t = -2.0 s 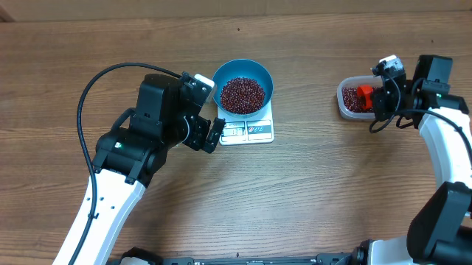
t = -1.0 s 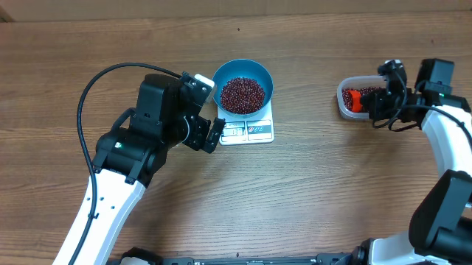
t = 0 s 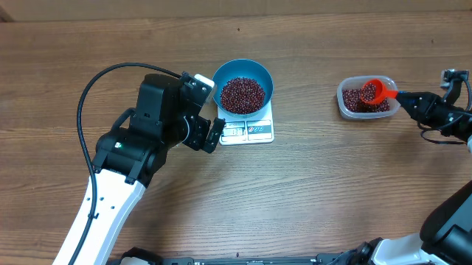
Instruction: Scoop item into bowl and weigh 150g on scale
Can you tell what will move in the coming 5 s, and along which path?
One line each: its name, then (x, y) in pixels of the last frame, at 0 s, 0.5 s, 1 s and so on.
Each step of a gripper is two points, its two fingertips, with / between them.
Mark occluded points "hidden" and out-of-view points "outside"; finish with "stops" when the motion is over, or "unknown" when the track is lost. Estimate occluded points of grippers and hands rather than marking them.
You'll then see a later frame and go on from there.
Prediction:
orange scoop with blue handle: (381, 92) (376, 94) (370, 96) (350, 93) (306, 88) (269, 82) (263, 75) stops
robot's right gripper: (398, 97)/(398, 97) (395, 99)/(395, 99) (391, 100)/(391, 100) (370, 98)/(370, 98) (321, 85)/(321, 85) (286, 80)/(286, 80) (279, 75)/(279, 75) stops

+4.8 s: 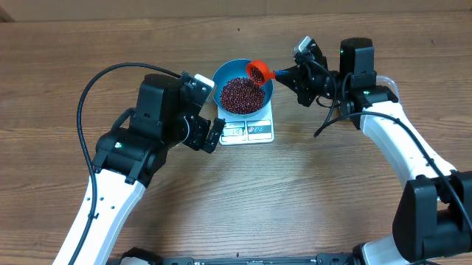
orange scoop with blue handle: (265, 72) (265, 72) (264, 72) (264, 72) (264, 72) (264, 72) (264, 73) (264, 74) (261, 78) stops
robot's right gripper: (280, 74)/(280, 74) (280, 74)/(280, 74) (280, 74)/(280, 74) (280, 74)/(280, 74) (279, 74)/(279, 74) (279, 75)/(279, 75) (279, 75)/(279, 75) (279, 75)/(279, 75) (279, 79)/(279, 79) (266, 83)/(266, 83) (272, 76)/(272, 76)

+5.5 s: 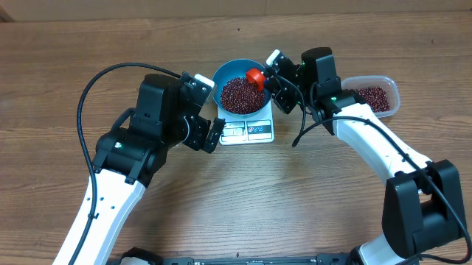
orange scoop with blue handle: (260, 79) (250, 90) (239, 90) (240, 87) (244, 82) (247, 80) (247, 81) (246, 82) (246, 83) (246, 84) (248, 78)
robot's right gripper: (268, 83)/(268, 83) (260, 91)/(260, 91) (250, 88)/(250, 88) (253, 85)/(253, 85) (260, 80)/(260, 80) stops

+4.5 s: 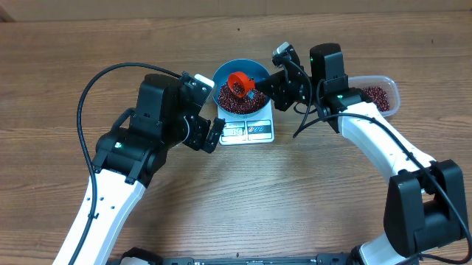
orange scoop with blue handle: (246, 84) (248, 79) (298, 70) (368, 75) (385, 90) (386, 93) (388, 93) (369, 98) (364, 100) (363, 103) (363, 106)
robot's right gripper: (260, 82)/(260, 82) (260, 81)/(260, 81) (314, 68)/(314, 68) (389, 78)/(389, 78) (390, 93)/(390, 93) (391, 95)/(391, 95) (391, 91)/(391, 91) (377, 99)/(377, 99) (369, 97)/(382, 116) (362, 108)/(385, 135) (367, 114)/(392, 140)

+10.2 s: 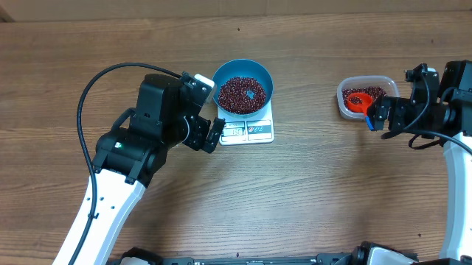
robot's left gripper: (186, 104)/(222, 123) (186, 104)/(222, 123) (186, 104)/(222, 123) (186, 120)/(223, 129) (206, 135)/(243, 141) (204, 137)/(241, 140) (203, 137)/(240, 140) (202, 137)/(239, 140) (203, 133)/(240, 136) (199, 110)/(240, 115) (137, 93)/(183, 93)

